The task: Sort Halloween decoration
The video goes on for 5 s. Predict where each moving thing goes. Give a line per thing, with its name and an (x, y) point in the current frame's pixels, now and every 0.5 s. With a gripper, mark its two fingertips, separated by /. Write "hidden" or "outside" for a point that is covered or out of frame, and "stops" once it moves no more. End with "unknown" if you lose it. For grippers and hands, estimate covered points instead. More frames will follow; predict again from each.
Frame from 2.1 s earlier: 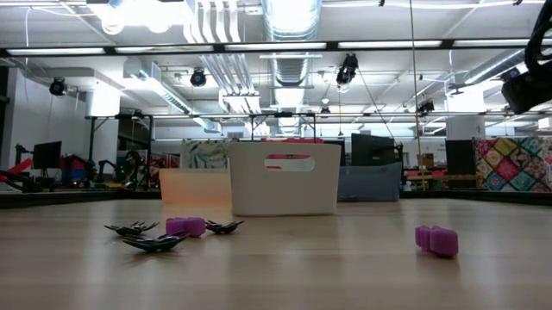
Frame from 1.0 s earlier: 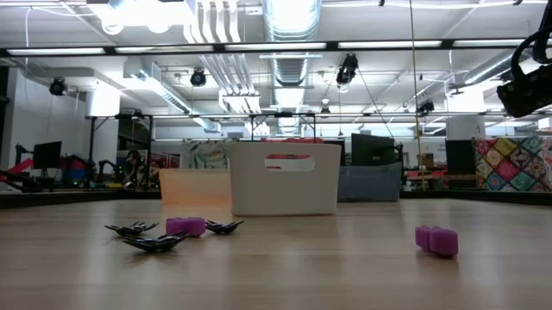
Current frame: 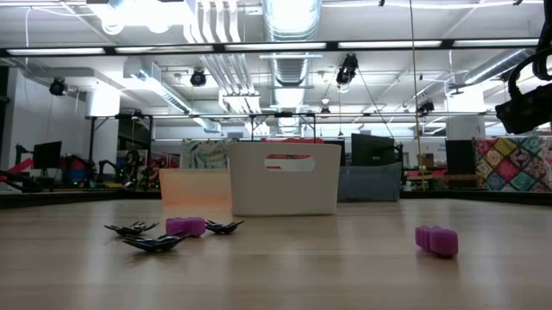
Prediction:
black plastic spider: hidden hidden hidden (438, 181) (357, 128) (348, 121) hidden hidden hidden hidden hidden
robot's left gripper: outside outside outside outside outside outside (271, 7)/(271, 7) (270, 9)/(270, 9) (273, 10)/(273, 10) (274, 25)/(274, 25) (257, 17)/(257, 17)
robot's right gripper: outside outside (494, 192)/(497, 192) (435, 179)/(439, 178) (349, 118)/(353, 119) (348, 124)/(352, 125) (364, 148)/(368, 149) (376, 160)/(380, 160) (373, 160)/(383, 160) (360, 139)/(371, 142) (363, 59)/(365, 70)

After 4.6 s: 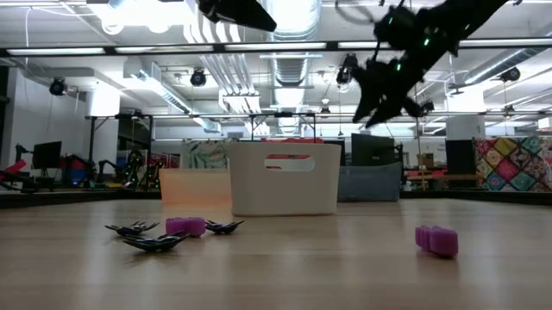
black plastic spider: (132, 230) (132, 230) (132, 230) (132, 230) (132, 230) (132, 230) (134, 229) (140, 225) (148, 220) (152, 221) (151, 227)
robot's left gripper: (273, 27)/(273, 27) (240, 23)/(240, 23) (163, 37)/(163, 37) (159, 53)/(153, 42) (167, 142)/(155, 141) (153, 196)/(142, 199) (146, 220)/(136, 223) (144, 225)/(138, 227) (142, 225)/(142, 225) (142, 198)/(142, 198) (123, 178)/(123, 178)
robot's right gripper: (356, 123)/(366, 127) (371, 49)/(370, 62) (415, 21)/(396, 45) (404, 23)/(382, 43) (404, 23)/(382, 43) (396, 23)/(375, 43) (395, 22)/(375, 43) (395, 22)/(376, 44) (395, 23)/(376, 45) (396, 26)/(377, 48) (396, 28)/(377, 49)

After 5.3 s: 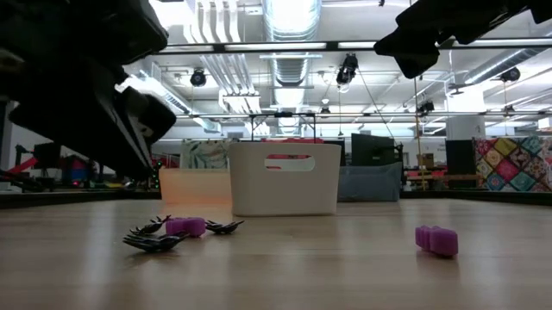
black plastic spider: (151, 227) (151, 227) (152, 227) (155, 227) (158, 227) (164, 225) (152, 225) (142, 227) stops
black plastic spider: (223, 227) (223, 227) (223, 227) (224, 227) (225, 227) (244, 226) (257, 226) stops
purple Halloween toy: (185, 227) (185, 227) (186, 227) (188, 227) (190, 227) (215, 225) (231, 225) stops
robot's left gripper: (142, 176)/(142, 176) (161, 189)/(159, 189) (165, 199)/(155, 200) (168, 215)/(157, 216) (166, 228)/(158, 229) (160, 231)/(159, 231) (170, 190)/(169, 190) (151, 189)/(150, 188) (137, 210)/(110, 212) (137, 214)/(122, 217) (139, 214)/(125, 217)
robot's right gripper: (396, 28)/(377, 50) (389, 33)/(373, 53) (388, 33)/(373, 53) (386, 36)/(372, 55) (387, 40)/(373, 58) (387, 40)/(373, 58) (387, 40)/(373, 58) (384, 42)/(371, 59) stops

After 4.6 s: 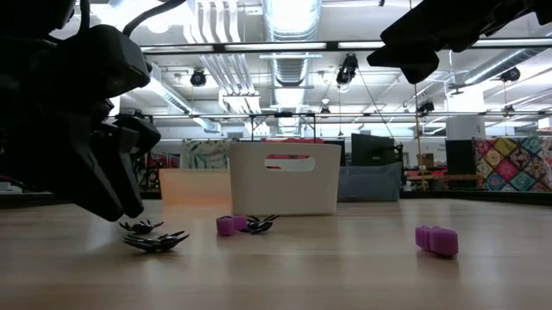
black plastic spider: (141, 227) (147, 226) (152, 225) (153, 223) (167, 218) (172, 221) (174, 222) hidden hidden hidden hidden
robot's left gripper: (137, 214)/(123, 217) (140, 223)/(126, 227) (138, 234)/(131, 236) (134, 226)/(134, 226) (148, 176)/(147, 176) (174, 191)/(168, 190) (186, 210)/(175, 214) (184, 226)/(178, 231) (180, 215)/(175, 217) (212, 102)/(209, 96) (287, 40)/(288, 37)
robot's right gripper: (381, 43)/(370, 61) (382, 45)/(370, 63) (382, 45)/(370, 63) (382, 45)/(370, 63) (382, 45)/(370, 63) (381, 45)/(370, 63) (381, 45)/(370, 63) (382, 48)/(371, 65) (383, 48)/(371, 66) (388, 39)/(374, 57) outside/(389, 9)

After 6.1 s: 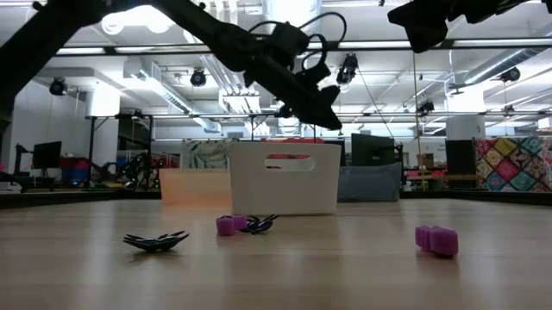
robot's left gripper: (333, 124)/(337, 124) (332, 142)/(336, 142) (330, 144)/(335, 144) (328, 143)/(338, 143) (332, 101)/(341, 99) (343, 66)/(351, 61) (314, 28)/(322, 17) (279, 17)/outside (235, 18)/outside (165, 42)/(161, 19) (132, 73)/(123, 50)
robot's right gripper: outside/(391, 18) outside/(391, 19) outside/(391, 19) outside/(391, 19) outside/(391, 20) outside/(392, 20) outside/(393, 24) (404, 3)/(393, 34) (404, 31)/(398, 58) (444, 103)/(445, 118) (537, 141)/(530, 149)

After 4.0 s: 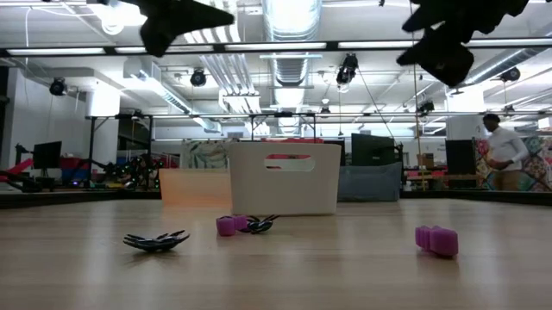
purple Halloween toy: hidden hidden hidden hidden hidden hidden hidden hidden (432, 103) (309, 63) (273, 85)
robot's left gripper: (235, 18)/outside (165, 42)/(161, 19) (132, 73)/(123, 50) (132, 73)/(123, 50) (134, 72)/(125, 49) (136, 71)/(128, 49) (136, 71)/(129, 49) (138, 68)/(130, 45) (140, 68)/(134, 45) (139, 79)/(133, 58) (139, 79)/(133, 58)
robot's right gripper: (404, 31)/(398, 58) (444, 103)/(445, 118) (537, 141)/(530, 149) outside outside outside outside outside (414, 93)/(414, 93) (303, 50)/(303, 50) (271, 82)/(271, 82)

